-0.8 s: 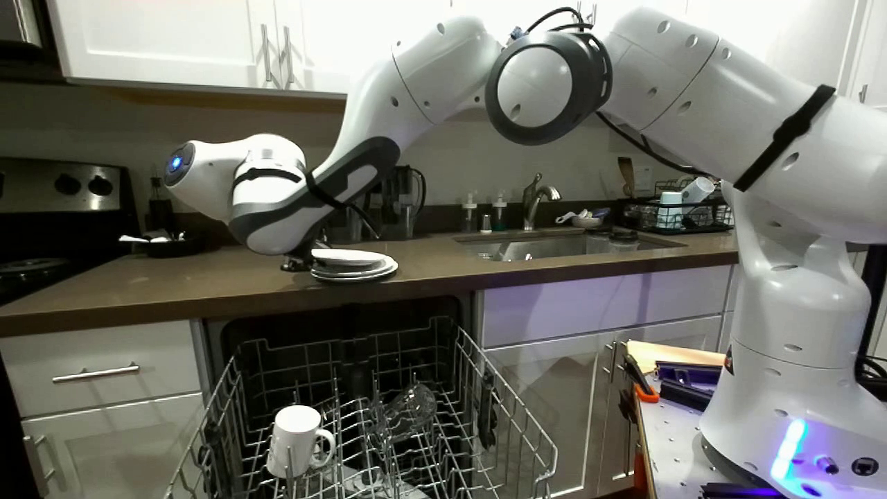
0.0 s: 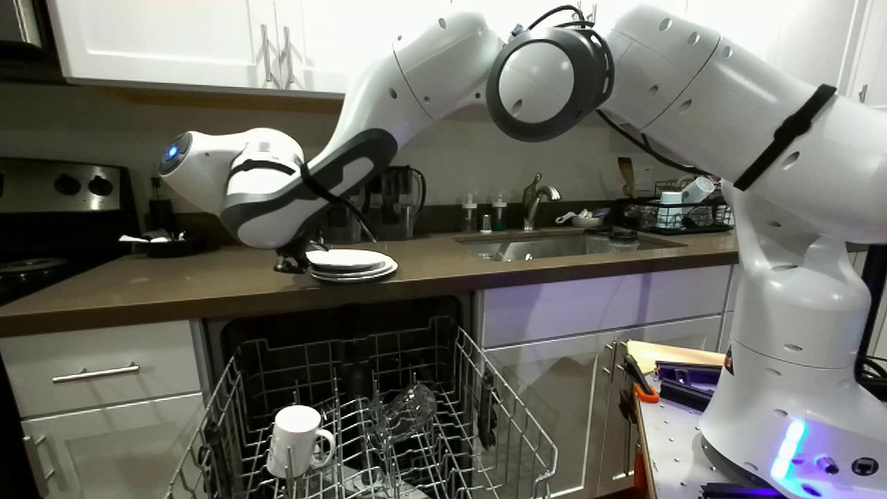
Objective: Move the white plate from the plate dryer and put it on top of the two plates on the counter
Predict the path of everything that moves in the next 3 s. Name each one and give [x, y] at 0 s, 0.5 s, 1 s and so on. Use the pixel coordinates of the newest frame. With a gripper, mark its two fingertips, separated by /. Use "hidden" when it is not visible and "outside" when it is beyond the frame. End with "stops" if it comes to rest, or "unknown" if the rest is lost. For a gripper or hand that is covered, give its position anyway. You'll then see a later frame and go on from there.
gripper: [325, 250]/[318, 268] [325, 251]/[316, 269] [327, 255]/[317, 272] [324, 249]/[310, 266] [301, 239]/[284, 255] [273, 226]/[250, 237] [285, 218]/[260, 220]

